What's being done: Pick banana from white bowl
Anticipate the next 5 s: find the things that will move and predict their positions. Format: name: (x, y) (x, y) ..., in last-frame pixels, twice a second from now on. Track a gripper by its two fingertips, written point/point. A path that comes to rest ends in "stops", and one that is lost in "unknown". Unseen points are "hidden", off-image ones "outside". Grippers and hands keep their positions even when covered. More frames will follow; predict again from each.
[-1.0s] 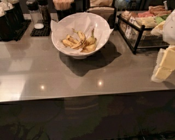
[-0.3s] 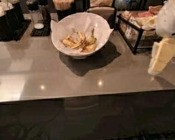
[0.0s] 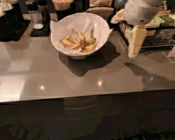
white gripper with yellow fingers: (132, 56)/(112, 22) (110, 45)/(89, 14) (98, 38)/(76, 8) (94, 41)/(72, 12) (89, 44)/(68, 16) (84, 42)/(70, 21) (80, 39)/(71, 28) (81, 47)/(69, 27) (81, 51)/(70, 28) (83, 49)/(72, 31) (83, 50)/(72, 32)

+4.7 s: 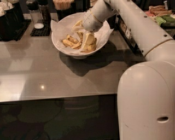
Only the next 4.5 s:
brown-spotted yellow banana: (80, 40) (80, 40) (80, 40) (81, 40) (81, 39) (79, 40) (77, 40) (77, 35) (77, 35) (80, 41)
white gripper with yellow fingers: (83, 49)/(72, 31) (83, 51)/(72, 33) (82, 51)/(74, 36) (80, 50)/(75, 39) (80, 50)/(75, 42) (79, 48)/(76, 40) (79, 46)/(76, 38) (80, 41)/(78, 33) (80, 43)/(77, 34) (82, 51)/(80, 40)

